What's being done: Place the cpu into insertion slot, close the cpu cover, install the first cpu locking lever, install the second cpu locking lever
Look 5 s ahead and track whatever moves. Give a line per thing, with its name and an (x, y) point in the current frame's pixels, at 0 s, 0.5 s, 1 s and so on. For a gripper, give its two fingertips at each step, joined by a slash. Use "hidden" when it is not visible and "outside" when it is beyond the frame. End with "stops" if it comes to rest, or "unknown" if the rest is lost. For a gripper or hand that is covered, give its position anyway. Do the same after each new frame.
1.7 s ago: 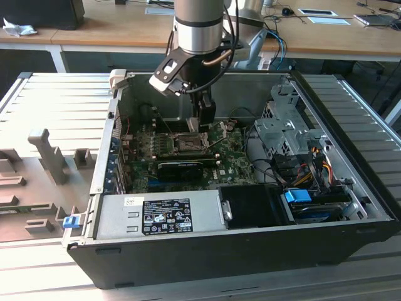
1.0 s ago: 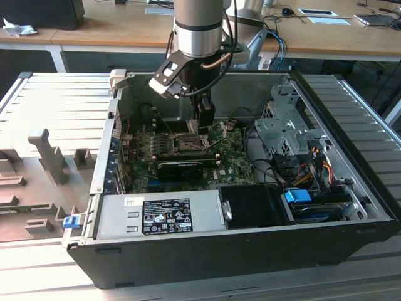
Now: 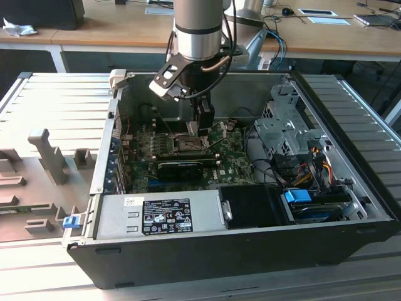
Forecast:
square silver CPU: (199, 129) (197, 133) (195, 134) (192, 134) (191, 136) (190, 139) (189, 141) stops
gripper: (202, 136)/(198, 123) (200, 140)/(198, 127) (197, 142)/(196, 129) (194, 142)/(192, 130) (192, 145)/(190, 133) (191, 147)/(190, 135) (191, 149)/(190, 137) (191, 150)/(190, 137) (191, 150)/(190, 136) (191, 149)/(190, 135) (191, 147)/(190, 136)

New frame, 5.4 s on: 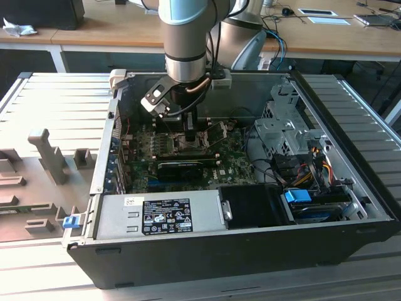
gripper: (191, 143)/(191, 139) (191, 140)/(191, 140) (191, 139)/(191, 138) (194, 139)/(194, 139) (195, 139)/(195, 138) (195, 137)/(195, 137) (195, 136)/(195, 136) stops

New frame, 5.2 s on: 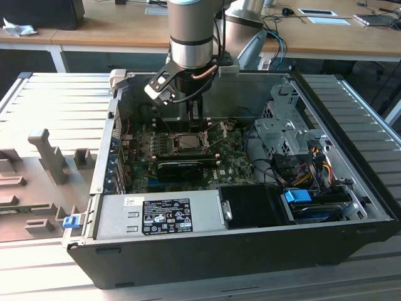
gripper: (195, 133)/(195, 133) (195, 132)/(195, 131) (195, 131)/(195, 131) (197, 130)/(197, 130) (197, 127)/(197, 127) (199, 127)/(199, 127) (202, 127)/(202, 127) (214, 127)/(214, 127) (227, 126)/(227, 126) (233, 127)/(233, 127) (233, 130)/(233, 130)

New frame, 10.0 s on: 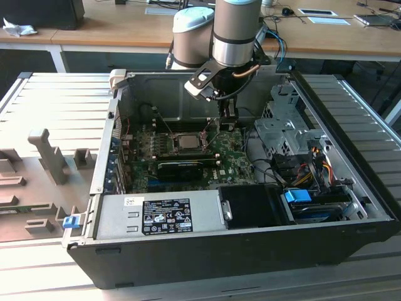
metal CPU cover frame: (211, 132) (210, 132) (210, 132) (210, 132) (210, 132) (209, 131) (208, 131) (206, 130) (205, 130) stops
gripper: (224, 130)/(224, 130) (223, 130)/(223, 130) (222, 130)/(222, 130) (222, 131)/(222, 130) (222, 131)/(222, 130) (221, 131)/(221, 130) (220, 131)/(220, 130) (216, 130)/(216, 130) (213, 130)/(213, 130) stops

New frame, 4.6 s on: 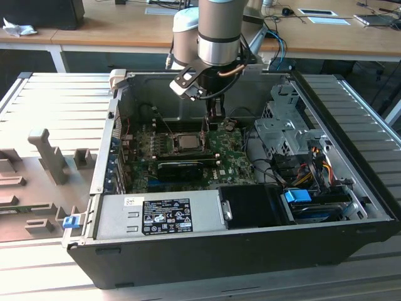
metal CPU cover frame: (204, 130) (201, 131) (194, 134) (191, 139) stops
thin metal locking lever: (164, 122) (164, 122) (164, 122) (178, 125) (186, 127) stops
gripper: (213, 130)/(213, 130) (212, 130)/(212, 130) (210, 130)/(210, 130) (209, 130)/(209, 130) (207, 130)/(207, 130) (206, 131)/(206, 131) (202, 131)/(201, 131) (195, 135)/(195, 134) (192, 135)/(192, 135) stops

